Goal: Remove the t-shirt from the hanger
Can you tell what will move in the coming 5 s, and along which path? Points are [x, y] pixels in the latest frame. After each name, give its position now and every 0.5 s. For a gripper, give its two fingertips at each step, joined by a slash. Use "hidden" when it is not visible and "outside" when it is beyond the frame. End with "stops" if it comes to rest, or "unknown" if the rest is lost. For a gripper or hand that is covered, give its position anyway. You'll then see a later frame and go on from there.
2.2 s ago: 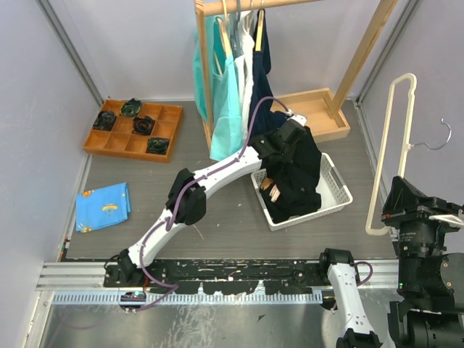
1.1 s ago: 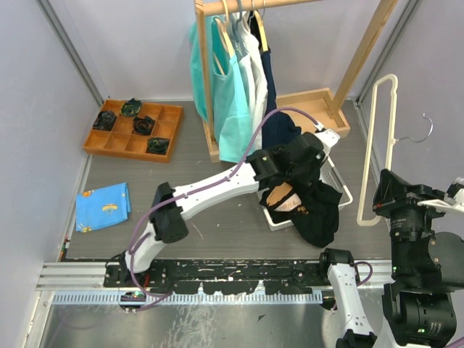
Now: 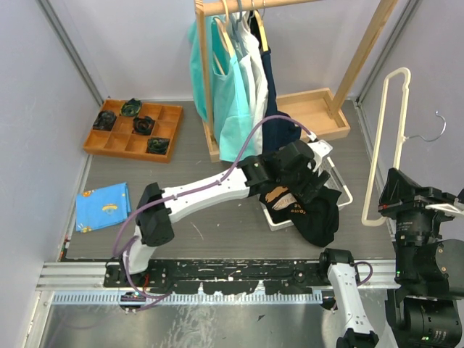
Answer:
black printed t-shirt: [302, 201] [302, 199] [302, 199] [302, 198] [301, 197] [300, 191] [295, 185] stops
cream hanger: [392, 145] [394, 144] [396, 143] [399, 141] [399, 141] [397, 141] [397, 141] [397, 141] [386, 126] [366, 98] [352, 75]
robot's left gripper: [302, 178]/[319, 195] [316, 198]/[329, 221] [317, 205]/[329, 226] [315, 205]/[325, 220] [318, 212]/[318, 212] [318, 189]/[318, 189] [297, 157]/[297, 157] [297, 181]/[297, 181] [286, 176]/[302, 194] [267, 149]/[292, 170] [229, 152]/[255, 171]
robot's right gripper: [396, 165]/[398, 166] [400, 164]/[402, 165] [400, 164]/[402, 165] [404, 161]/[406, 162] [403, 162]/[406, 163] [401, 161]/[403, 162] [401, 161]/[403, 162] [401, 161]/[403, 162] [396, 155]/[398, 156] [379, 113]/[381, 114] [359, 75]/[361, 76]

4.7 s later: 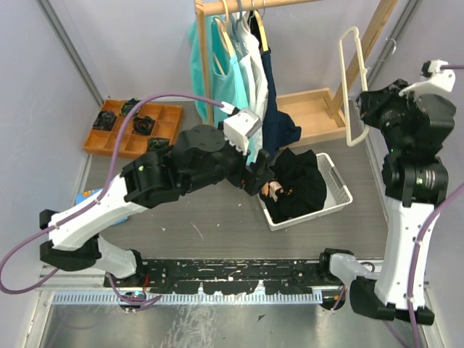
cream hanger: [357, 84] [347, 67] [338, 49] [330, 34] [326, 32] [338, 29] [330, 28] [329, 29] [336, 33] [339, 34] [341, 35]
robot's left gripper: [251, 154]/[276, 174] [212, 147]/[238, 164] [204, 145]/[233, 160] [202, 138]/[232, 153] [202, 132]/[233, 148] [203, 132]/[234, 148] [196, 129]/[229, 145] [190, 129]/[223, 144] [181, 129]/[214, 143] [181, 129]/[213, 143] [175, 127]/[208, 141]
robot's right gripper: [365, 92]/[367, 93] [357, 54]/[359, 54] [345, 43]/[347, 44] [337, 35]/[338, 36] [332, 34]/[334, 34] [333, 35]/[346, 39] [319, 30]/[335, 31] [256, 59]/[270, 58] [264, 51]/[279, 53] [261, 52]/[275, 53] [259, 49]/[269, 50]

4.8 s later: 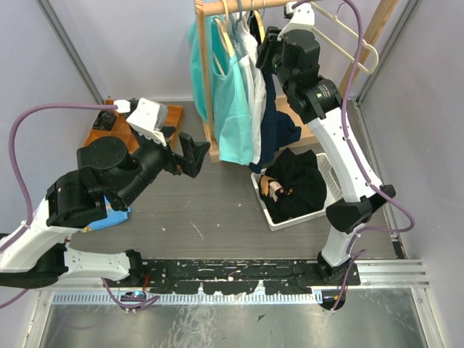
cream hanger: [341, 35] [341, 35] [339, 35] [337, 35] [333, 33] stops
navy t-shirt: [273, 109] [273, 108] [275, 105] [279, 101] [285, 101] [292, 112] [301, 121] [307, 130] [312, 136] [315, 140] [317, 145]
yellow wavy hanger: [260, 32] [262, 32] [265, 32] [272, 34] [283, 41] [290, 57] [301, 68] [308, 75] [313, 82] [317, 89] [317, 94]
robot's left gripper: [177, 128]/[211, 141] [172, 127]/[205, 139] [174, 126]/[208, 139] [187, 117]/[222, 132] [200, 102]/[237, 118] [221, 81]/[258, 97] [250, 70]/[282, 85] [265, 62]/[297, 76] [276, 62]/[299, 71] [282, 55]/[289, 57] [279, 51]/[280, 52]
robot's right gripper: [259, 48]/[271, 49] [263, 48]/[268, 49] [264, 43]/[269, 44] [274, 38]/[280, 39] [285, 46]/[291, 46] [295, 67]/[301, 67] [314, 81]/[319, 81] [322, 93]/[327, 93] [329, 101]/[334, 100] [333, 109]/[339, 108] [336, 119]/[341, 119]

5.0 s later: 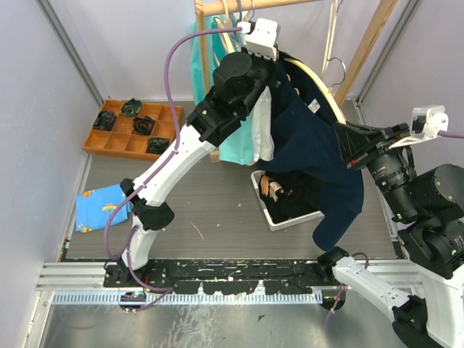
navy t-shirt: [318, 145] [320, 149] [322, 150] [321, 149] [316, 145] [311, 145] [310, 146] [308, 146] [310, 145] [311, 144] [319, 126]
yellow wavy hanger: [318, 94] [320, 99] [323, 101] [323, 98] [322, 92] [321, 95] [320, 97] [316, 100] [317, 99] [318, 98] [334, 80]
robot's left gripper: [279, 51]/[280, 52] [280, 57]/[281, 58] [282, 59]/[283, 60] [289, 61]/[289, 61] [307, 65]/[307, 65] [315, 77]/[315, 77] [301, 69]/[326, 88] [313, 65]/[333, 83] [324, 74]/[325, 75] [325, 72]/[325, 72] [315, 46]/[346, 71]
robot's right gripper: [337, 120]/[342, 119] [341, 126]/[347, 125] [345, 129]/[350, 127] [342, 123]/[348, 122] [335, 108]/[341, 108] [327, 105]/[332, 105] [326, 106]/[331, 106] [320, 108]/[325, 108] [319, 109]/[324, 109] [324, 108]/[329, 108] [343, 94]/[349, 93]

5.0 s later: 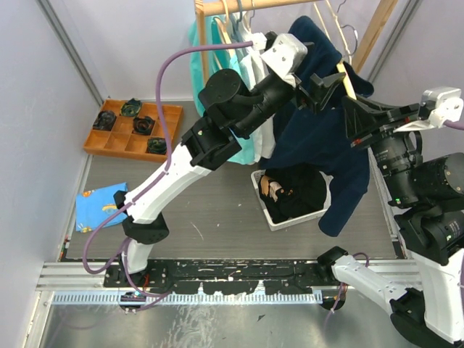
navy t-shirt: [320, 123] [343, 105] [363, 99] [373, 97] [366, 103] [337, 142] [326, 161] [320, 171] [319, 170] [317, 169] [314, 167]
yellow wavy hanger: [336, 78] [373, 58] [413, 38] [440, 26] [432, 38] [366, 91] [343, 107] [332, 114] [328, 114] [325, 114] [317, 111]
robot's left gripper: [314, 45]/[345, 71] [299, 41]/[332, 68] [289, 39]/[323, 63] [286, 41]/[321, 65] [286, 41]/[321, 64] [292, 48]/[325, 73] [314, 69]/[340, 98] [323, 76]/[344, 103] [331, 85]/[341, 98] [337, 92]/[337, 92] [322, 85]/[322, 85]
robot's right gripper: [345, 93]/[352, 91] [380, 75]/[387, 73] [415, 57]/[423, 56] [449, 45]/[458, 43] [447, 51]/[456, 50] [368, 108]/[374, 108] [347, 117]/[352, 117] [338, 122]/[344, 122] [335, 124]/[340, 124] [331, 124]/[337, 123] [332, 127]/[348, 126]

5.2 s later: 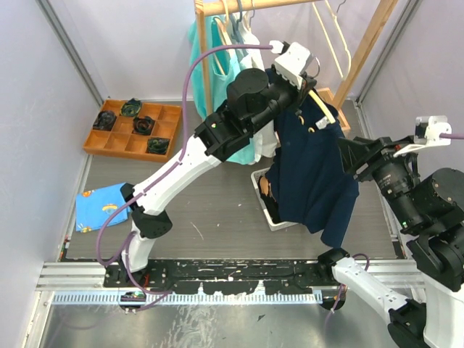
navy t-shirt: [312, 165] [309, 161] [308, 159] [308, 160] [305, 160] [301, 161] [299, 161] [297, 159] [297, 162] [297, 167] [297, 175]
yellow wavy hanger: [313, 109] [307, 102] [305, 101] [306, 101] [306, 104] [306, 108] [305, 111] [311, 106] [316, 114] [318, 128] [317, 144]
robot's left gripper: [315, 79]/[315, 79] [307, 71]/[307, 71] [300, 67]/[300, 67] [297, 63]/[297, 63] [295, 60]/[295, 60] [295, 60]/[295, 60] [294, 60]/[294, 60] [293, 54]/[293, 54] [304, 60]/[304, 60] [315, 76]/[315, 76] [321, 96]/[321, 96]
robot's right gripper: [337, 135]/[353, 135] [336, 160]/[353, 162] [340, 172]/[347, 173] [345, 182]/[345, 182] [334, 193]/[334, 193] [327, 201]/[327, 201] [325, 205]/[325, 205] [324, 208]/[324, 208] [343, 185]/[352, 191] [381, 161]/[395, 167] [335, 130]/[354, 133]

